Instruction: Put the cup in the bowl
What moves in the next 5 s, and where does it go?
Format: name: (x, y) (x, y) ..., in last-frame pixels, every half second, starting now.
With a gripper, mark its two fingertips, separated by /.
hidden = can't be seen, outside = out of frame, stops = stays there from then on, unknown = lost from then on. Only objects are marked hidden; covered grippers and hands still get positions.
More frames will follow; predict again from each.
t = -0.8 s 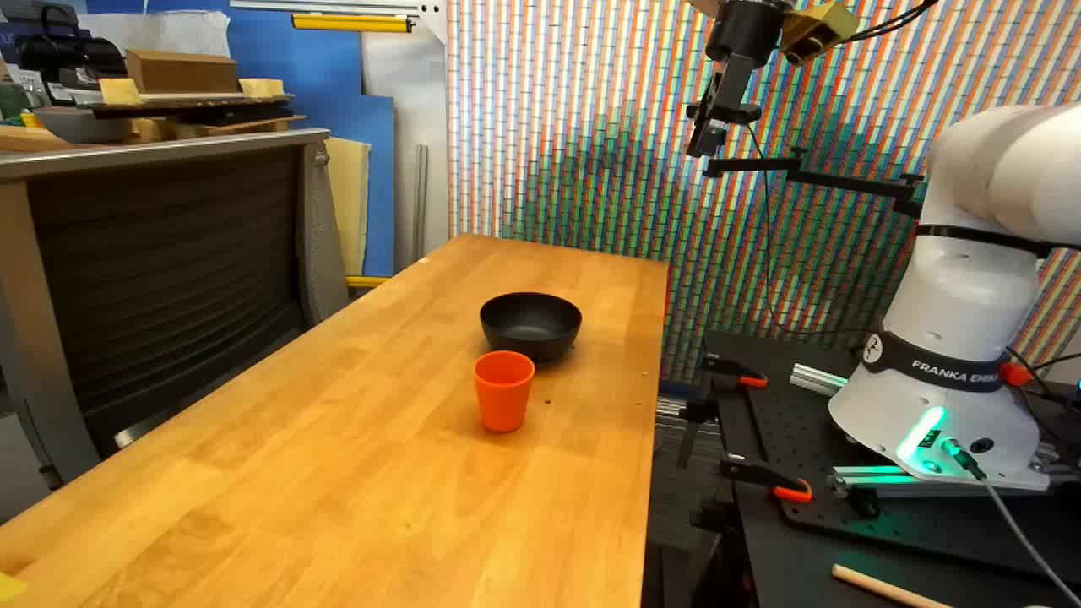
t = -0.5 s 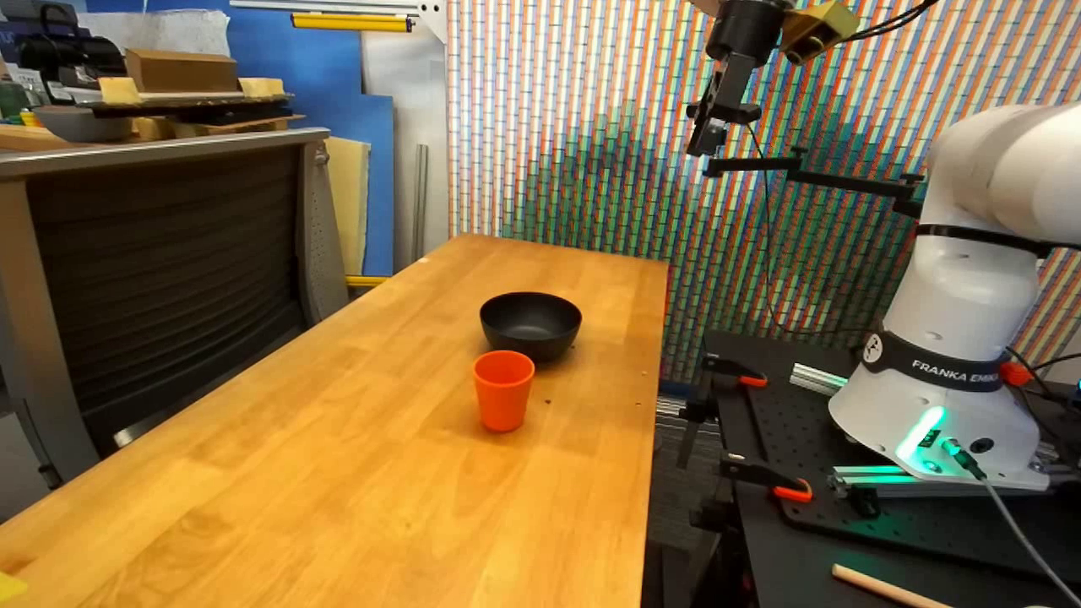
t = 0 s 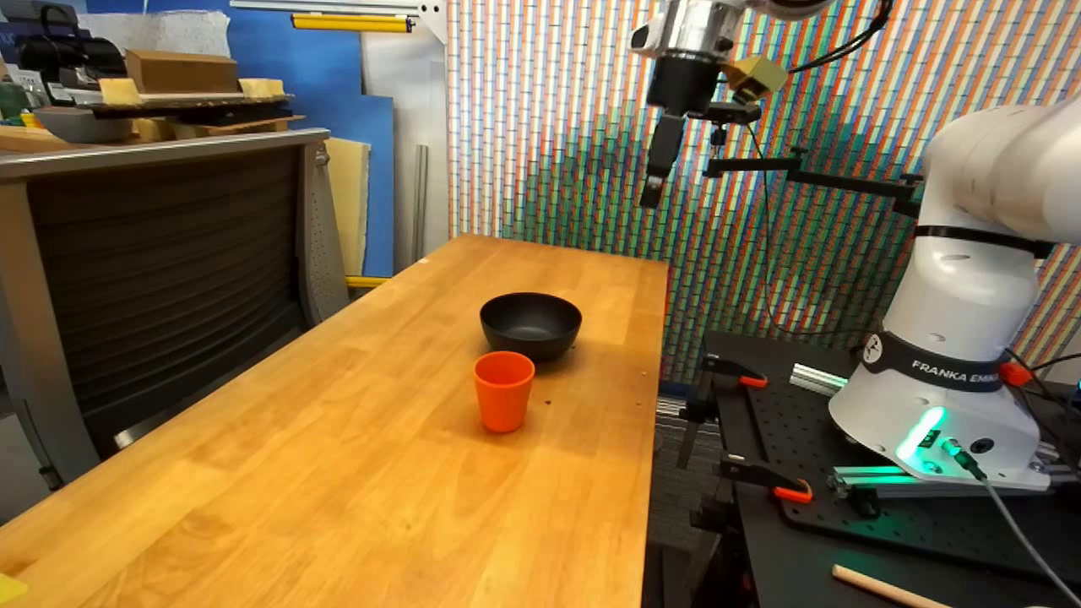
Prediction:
orange plastic cup: (503, 390) (503, 390) (503, 390) (504, 390) (512, 387) (507, 392) (508, 390) (507, 389) (509, 349) (510, 308) (521, 288)
gripper: (650, 197)/(649, 206) (589, 266)/(579, 290) (536, 307)/(520, 339) (527, 338)/(509, 371) (534, 366)/(524, 382) (530, 354)/(513, 380) (529, 340)/(506, 373) (527, 359)/(518, 374) (527, 366)/(525, 368) (515, 300)/(513, 301) (544, 267)/(542, 268)

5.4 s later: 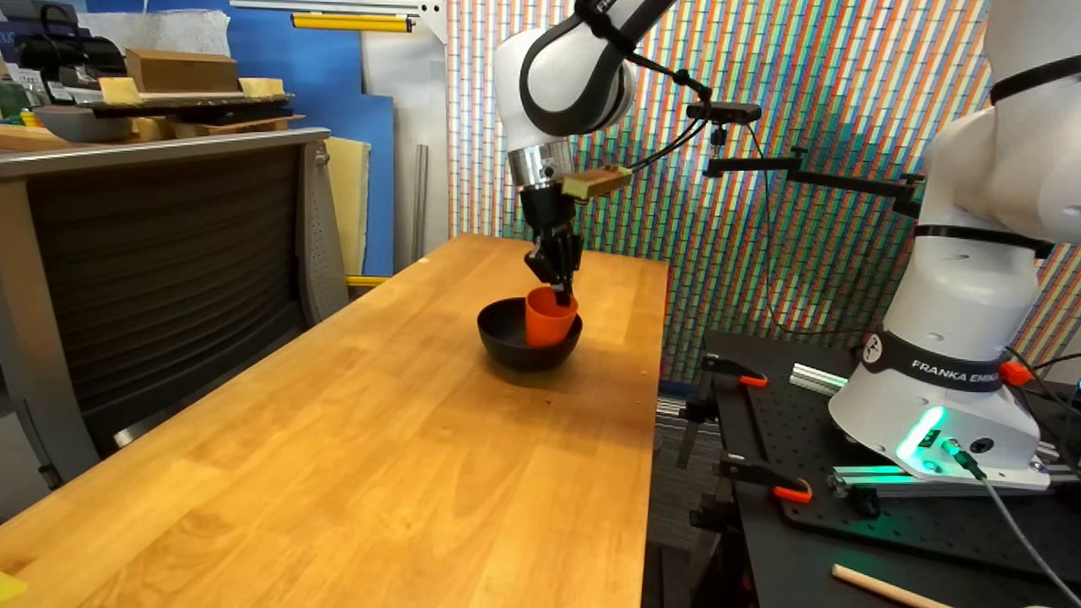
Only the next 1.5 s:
gripper: (567, 303)/(565, 304) (574, 314)/(563, 323) (571, 247)/(552, 263) (589, 210)/(588, 224)

